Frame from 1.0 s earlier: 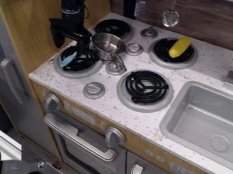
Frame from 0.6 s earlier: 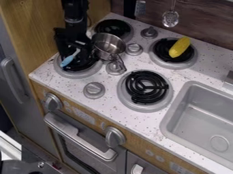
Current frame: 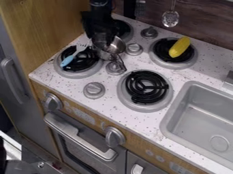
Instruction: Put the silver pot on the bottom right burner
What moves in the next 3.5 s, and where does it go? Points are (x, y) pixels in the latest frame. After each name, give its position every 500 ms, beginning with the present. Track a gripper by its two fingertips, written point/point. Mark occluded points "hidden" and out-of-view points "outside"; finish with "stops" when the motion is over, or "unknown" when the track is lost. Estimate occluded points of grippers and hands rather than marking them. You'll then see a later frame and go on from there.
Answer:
silver pot: (108, 47) (110, 47) (113, 48) (115, 55) (124, 59) (135, 68) (145, 84) (148, 84)
black robot gripper: (90, 38)/(108, 46) (90, 42)/(107, 48) (91, 47)/(102, 47) (97, 55)/(102, 53) (107, 53)/(110, 51) (119, 61)/(122, 59) (129, 75)/(132, 73) (126, 68)/(135, 72)

